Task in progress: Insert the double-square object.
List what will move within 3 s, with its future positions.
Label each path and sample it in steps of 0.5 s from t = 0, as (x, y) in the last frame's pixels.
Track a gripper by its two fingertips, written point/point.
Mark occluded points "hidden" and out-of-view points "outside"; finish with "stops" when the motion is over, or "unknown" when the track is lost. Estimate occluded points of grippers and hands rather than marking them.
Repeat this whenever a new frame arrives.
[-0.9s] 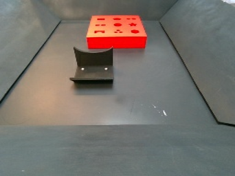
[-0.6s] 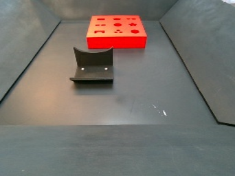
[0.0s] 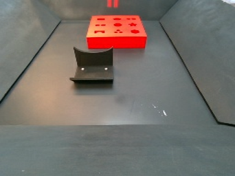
red double-square peg: (113, 1) (106, 4) (99, 6) (99, 9) (99, 11) (100, 14) (100, 18)
robot gripper: outside outside outside (92, 3)/(105, 3) (92, 6)/(105, 6) (94, 9)/(106, 9) (94, 15)/(106, 15)

